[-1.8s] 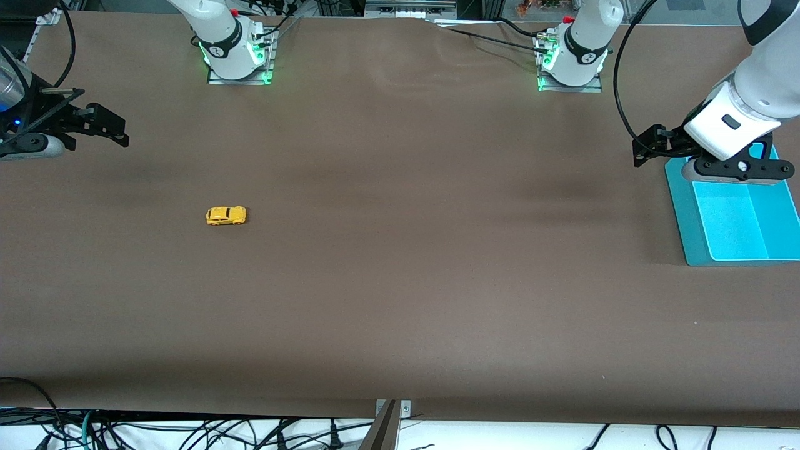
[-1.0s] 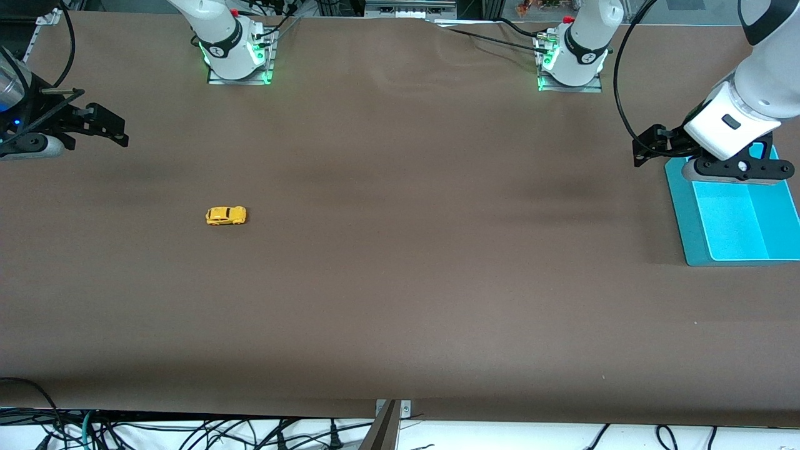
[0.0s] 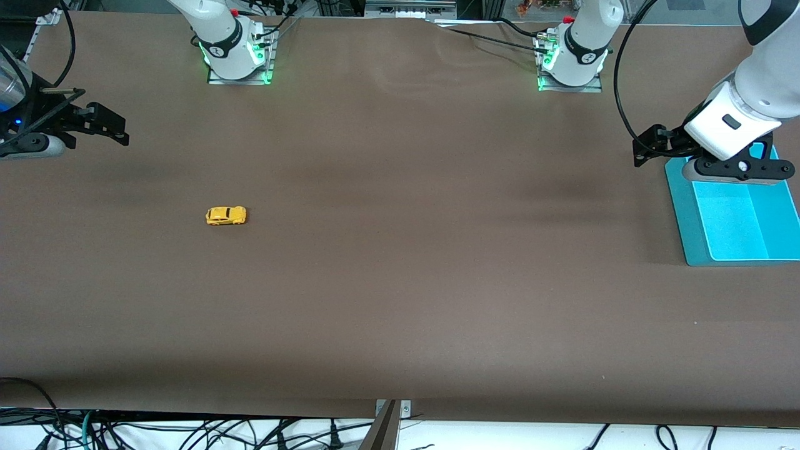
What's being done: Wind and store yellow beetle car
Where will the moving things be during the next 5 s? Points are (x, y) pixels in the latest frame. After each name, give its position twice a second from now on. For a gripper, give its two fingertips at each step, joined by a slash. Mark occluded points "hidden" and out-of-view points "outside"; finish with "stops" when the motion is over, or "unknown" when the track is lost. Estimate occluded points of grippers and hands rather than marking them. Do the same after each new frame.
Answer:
yellow beetle toy car: (226, 216) (226, 216) (226, 216) (226, 216) (226, 216) (231, 216) (241, 215) (251, 214) (249, 214) (200, 217) (171, 214)
robot's right gripper: (77, 144)/(125, 141) (78, 143)/(125, 140) (82, 142)/(129, 138) (155, 185)/(190, 165) (197, 214)/(212, 184) (217, 223)/(223, 194) (225, 218)/(227, 206) (246, 218)/(248, 205) (245, 218)/(246, 206) (195, 222)/(197, 209) (158, 218)/(160, 205)

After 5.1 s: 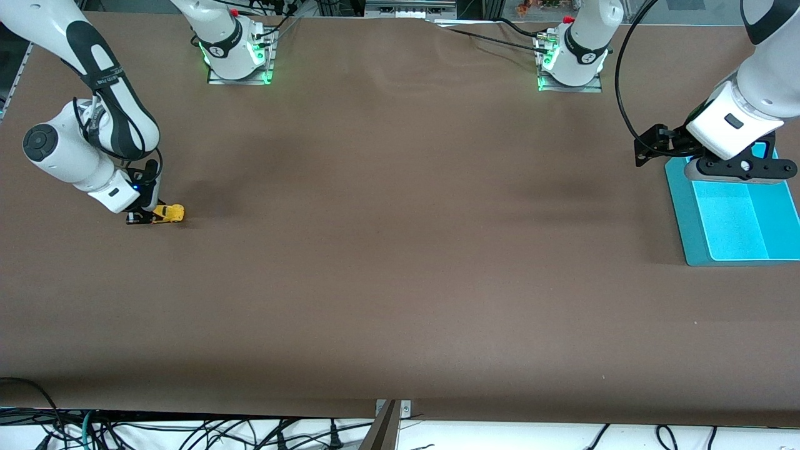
yellow beetle toy car: (165, 214) (222, 211) (398, 207) (575, 201) (637, 196) stops
robot's left gripper: (640, 161)/(689, 164) (640, 161)/(689, 164) (640, 161)/(689, 164) (640, 161)/(689, 164) (640, 159)/(689, 162) (642, 159)/(692, 162) (639, 158)/(689, 161) (639, 158)/(689, 161) (640, 158)/(690, 161) (644, 170)/(691, 178) (659, 180)/(695, 205)
robot's right gripper: (159, 218)/(161, 205) (167, 230)/(169, 202) (128, 238)/(137, 202) (90, 188)/(127, 157) (109, 166)/(153, 158) (110, 162)/(154, 156) (113, 160)/(157, 154) (113, 154)/(156, 147) (103, 146)/(146, 140) (108, 148)/(151, 141) (107, 156)/(150, 149)

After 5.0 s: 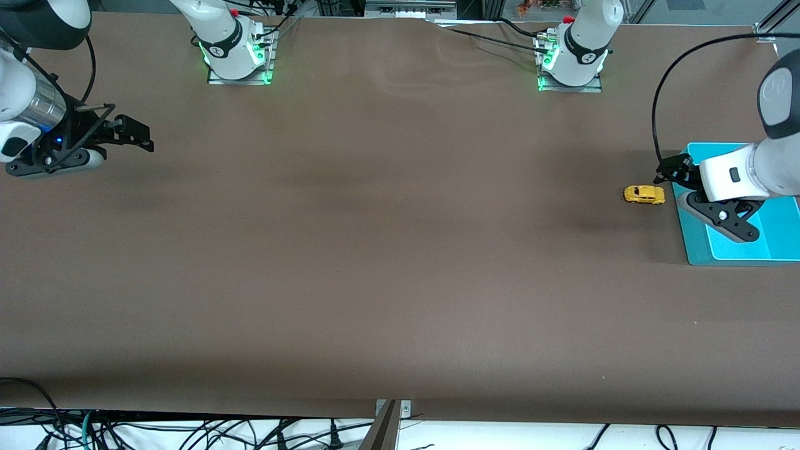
yellow beetle toy car: (644, 195) (644, 195) (644, 195) (644, 195) (644, 195) (644, 195) (643, 196) (652, 201) (714, 191) (727, 198) (722, 211)
robot's left gripper: (658, 179)/(695, 203) (670, 191)/(688, 226) (656, 183)/(663, 217) (647, 179)/(647, 210) (650, 177)/(652, 206) (644, 182)/(646, 203) (641, 189)/(642, 203) (649, 194)/(649, 209) (717, 184)/(718, 201) (730, 196)/(731, 212) (719, 201)/(721, 225)
robot's right gripper: (107, 155)/(150, 147) (113, 168)/(154, 161) (112, 171)/(153, 163) stops

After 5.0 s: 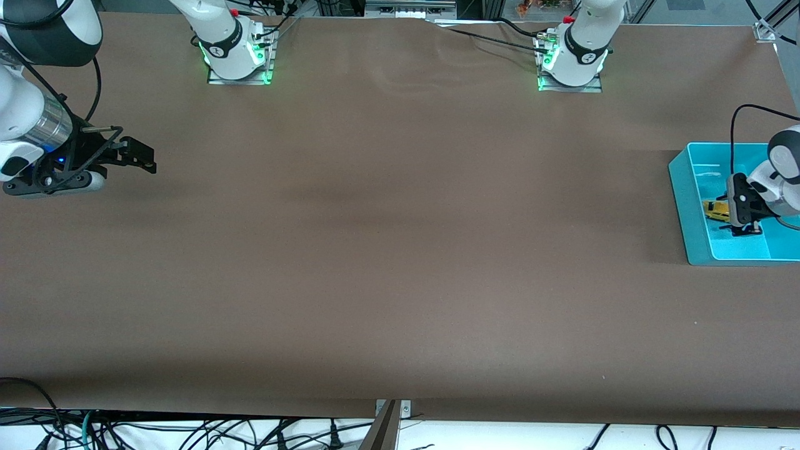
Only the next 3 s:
robot's left gripper: (719, 201)/(722, 226) (765, 181)/(773, 218) (744, 190)/(770, 226) (698, 194)/(734, 223) (674, 188)/(724, 194) (672, 168)/(721, 172) (663, 168)/(712, 173)

